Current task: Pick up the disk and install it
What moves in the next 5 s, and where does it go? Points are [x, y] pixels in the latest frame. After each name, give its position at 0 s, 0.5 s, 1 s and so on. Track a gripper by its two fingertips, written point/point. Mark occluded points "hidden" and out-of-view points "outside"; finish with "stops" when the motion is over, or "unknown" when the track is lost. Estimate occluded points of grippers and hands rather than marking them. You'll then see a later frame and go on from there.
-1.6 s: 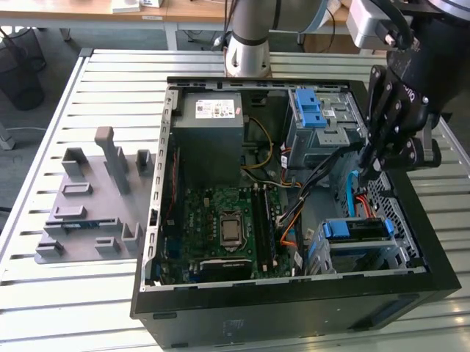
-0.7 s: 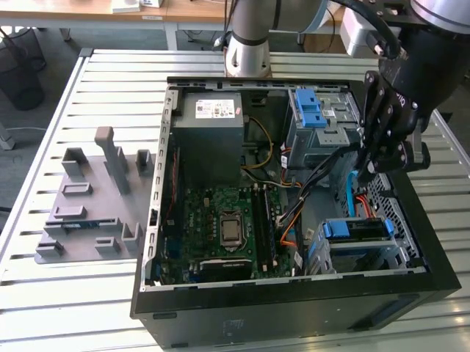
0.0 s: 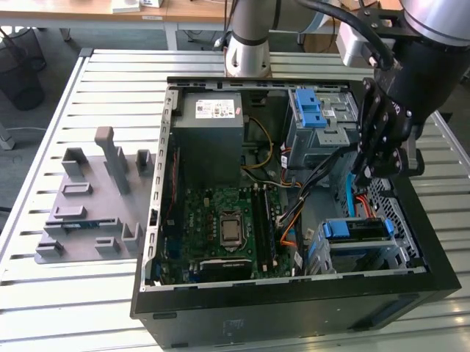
black robot gripper: [355, 188]/[362, 188] [355, 189]/[361, 189] [354, 190]/[360, 190] [353, 192]/[360, 192] [353, 194]/[360, 194] [353, 197]/[360, 197] [353, 201]/[360, 201] [354, 204]/[361, 204] [355, 208]/[361, 208] [355, 211]/[362, 211] [356, 219]/[363, 219]

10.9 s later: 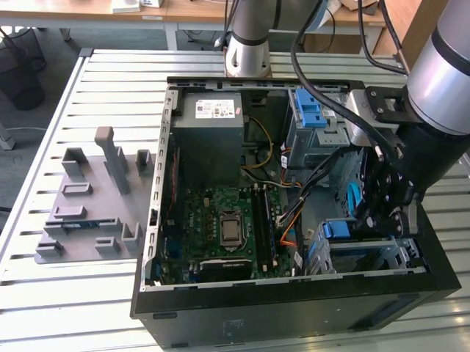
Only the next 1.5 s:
black robot gripper: [353, 231]/[360, 231] [355, 229]/[363, 229] [357, 226]/[367, 226] [359, 220]/[375, 221]

